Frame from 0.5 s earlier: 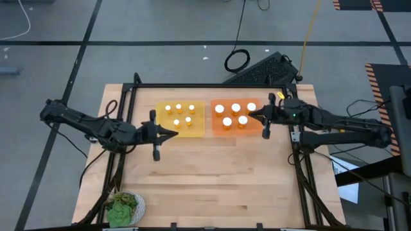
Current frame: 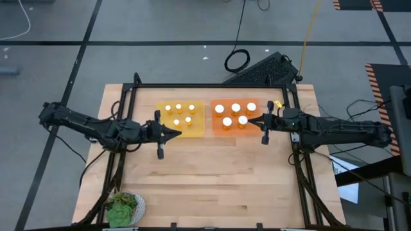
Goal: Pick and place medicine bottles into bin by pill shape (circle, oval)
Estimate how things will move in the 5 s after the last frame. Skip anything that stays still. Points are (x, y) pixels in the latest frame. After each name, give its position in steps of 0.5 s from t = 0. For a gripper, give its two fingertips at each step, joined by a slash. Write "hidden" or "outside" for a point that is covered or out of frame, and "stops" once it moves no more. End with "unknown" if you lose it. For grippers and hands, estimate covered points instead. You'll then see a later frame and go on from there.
robot's left gripper: (182, 132)/(182, 132) (182, 136)/(182, 136) (178, 132)/(178, 132) (173, 134)/(173, 134) (171, 135)/(171, 135) (171, 135)/(171, 136) (171, 135)/(171, 135) (170, 135)/(171, 135) (171, 135)/(171, 136) (168, 137)/(168, 137) (164, 138)/(164, 138)
robot's right gripper: (248, 120)/(248, 120) (247, 129)/(247, 129) (249, 137)/(249, 137) (251, 139)/(251, 139) (254, 139)/(254, 139) (257, 137)/(257, 137) (257, 139)/(257, 139) (258, 143)/(258, 143) stops

